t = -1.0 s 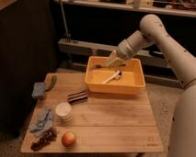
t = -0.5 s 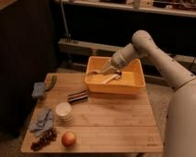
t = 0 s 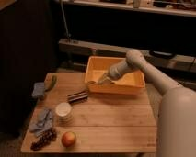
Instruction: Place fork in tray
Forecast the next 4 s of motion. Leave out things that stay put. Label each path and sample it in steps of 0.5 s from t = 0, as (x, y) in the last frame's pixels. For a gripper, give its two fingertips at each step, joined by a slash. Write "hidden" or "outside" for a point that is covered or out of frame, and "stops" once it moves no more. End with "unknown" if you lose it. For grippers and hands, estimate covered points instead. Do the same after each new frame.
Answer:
metal fork: (101, 83) (101, 79) (102, 77) (102, 76) (103, 75) (104, 74) (107, 70) (108, 67) (106, 67)
robot's right gripper: (98, 81)/(98, 80) (98, 79)/(98, 79) (99, 73)/(99, 72) (99, 74)/(99, 74) (100, 73)/(100, 73) (100, 73)/(100, 73) (104, 67)/(104, 66) (105, 67)/(105, 63) (107, 72)/(108, 60)

